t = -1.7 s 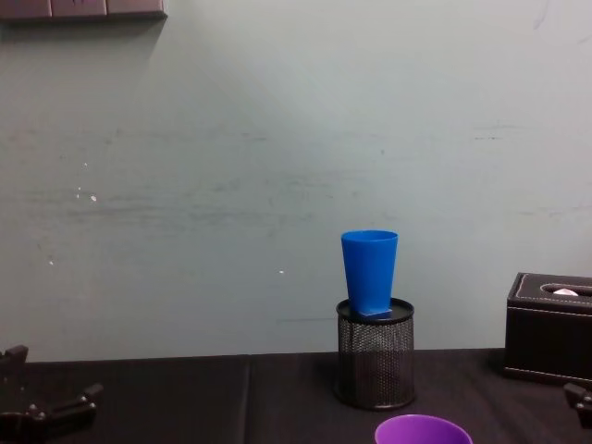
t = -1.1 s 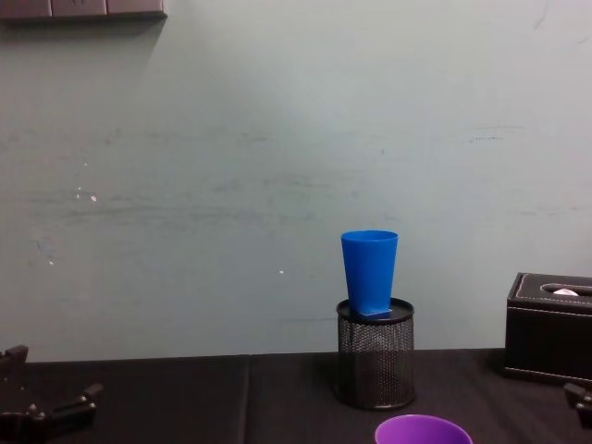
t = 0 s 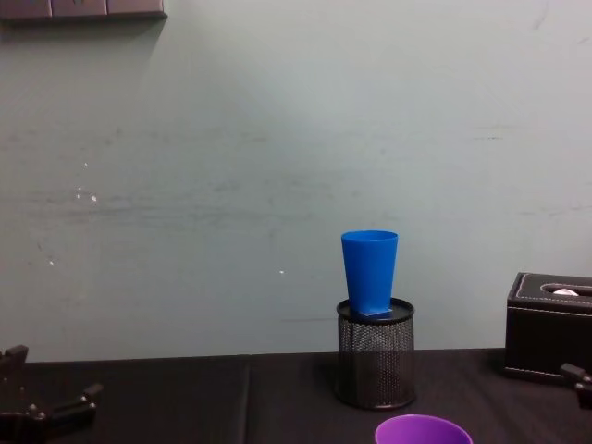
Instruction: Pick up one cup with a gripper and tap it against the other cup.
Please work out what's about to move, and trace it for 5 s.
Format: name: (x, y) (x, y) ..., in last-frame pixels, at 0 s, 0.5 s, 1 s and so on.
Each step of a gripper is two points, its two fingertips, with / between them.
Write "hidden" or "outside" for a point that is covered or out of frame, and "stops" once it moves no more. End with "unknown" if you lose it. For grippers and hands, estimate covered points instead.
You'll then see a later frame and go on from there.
robot's right gripper: (568, 376)/outside outside outside outside outside outside/(446, 441) outside/(429, 430) outside/(430, 429) outside/(431, 429) outside/(427, 432) outside/(423, 435)

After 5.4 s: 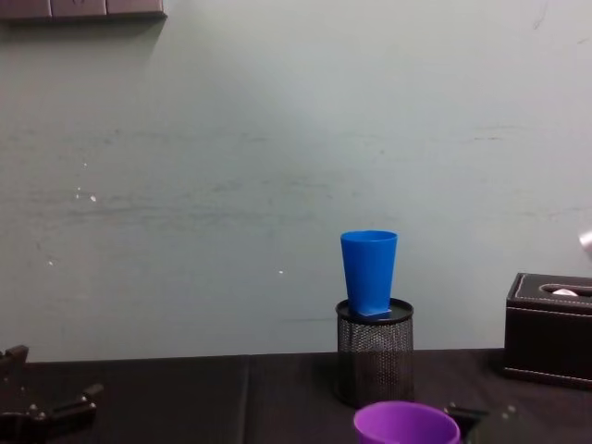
purple plastic cup: (406, 430) (401, 391) (405, 349) (399, 319) (400, 321) (400, 321) (396, 316) (398, 288) (397, 250) (392, 238) (388, 238)
robot's right gripper: outside/(411, 431) (370, 378)/(402, 349) (375, 330)/(406, 306) (369, 301)/(399, 277) (370, 302)/(400, 279) (370, 303)/(401, 279) (370, 303)/(401, 279) (369, 267)/(400, 249) (369, 219)/(401, 206) (366, 218)/(398, 207) (362, 221)/(395, 210)

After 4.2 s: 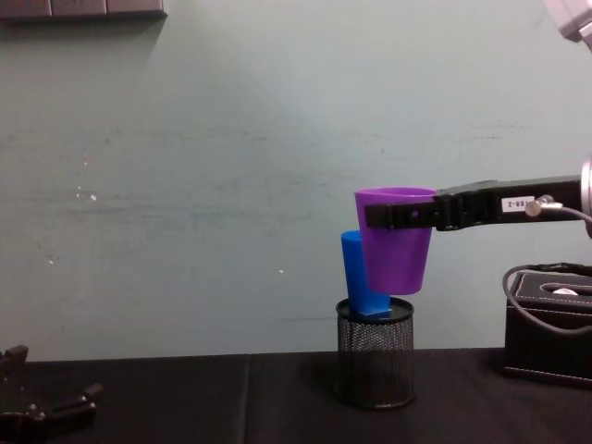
purple plastic cup: (395, 238) (391, 238) (386, 238) (382, 239) (381, 235) (382, 235) (382, 232) stops
robot's right gripper: (368, 217)/(401, 205) (365, 219)/(397, 208) (360, 219)/(393, 209) (357, 220)/(390, 210) (357, 215)/(390, 206) (357, 216)/(390, 207) (359, 214)/(392, 205) stops

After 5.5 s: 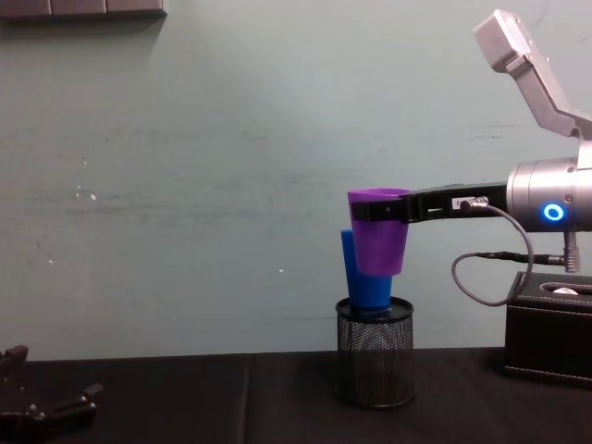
purple plastic cup: (379, 229) (379, 229) (379, 229) (379, 229) (379, 230) (379, 234) (381, 240) (387, 252) (390, 267) (391, 284) (393, 295)
robot's right gripper: (356, 211)/(388, 203) (356, 211)/(388, 203) (356, 211)/(388, 203) (356, 211)/(388, 203) (356, 211)/(388, 203) (356, 212)/(388, 203) (357, 223)/(390, 213) (360, 227)/(392, 217) (373, 256)/(404, 243) (369, 262)/(398, 247) (365, 271)/(393, 253)

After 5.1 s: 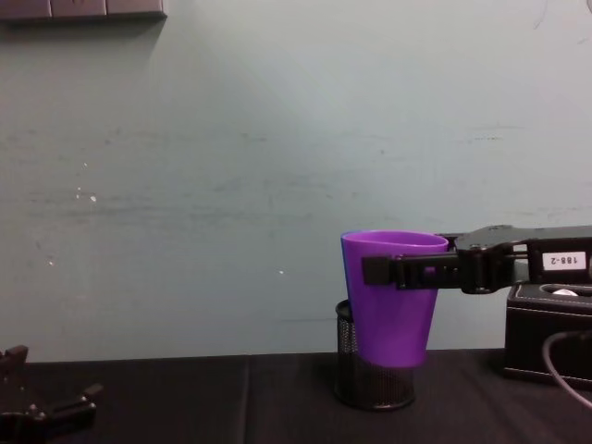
purple plastic cup: (393, 296) (393, 295) (393, 295) (393, 295) (393, 295) (401, 313) (419, 357) (439, 397) (456, 417) (454, 432) (455, 435)
robot's right gripper: (365, 271)/(393, 253) (365, 270)/(393, 253) (365, 270)/(393, 252) (365, 270)/(393, 252) (365, 270)/(393, 252) (364, 274)/(392, 256) (385, 333)/(411, 303) (410, 400)/(434, 358) (428, 441)/(451, 395) outside/(450, 426) outside/(452, 433)

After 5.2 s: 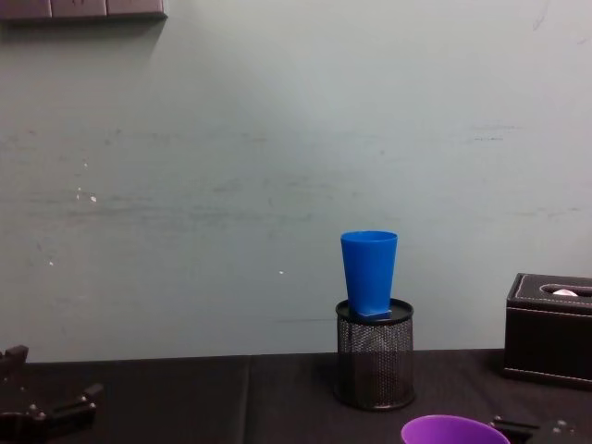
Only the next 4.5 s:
robot's right gripper: outside/(451, 436) outside/(451, 442) outside/(452, 442) outside/(457, 436) outside/(457, 436) outside/(456, 417) (476, 347)/(528, 310) (529, 378)/outside (524, 386)/outside (525, 385)/outside

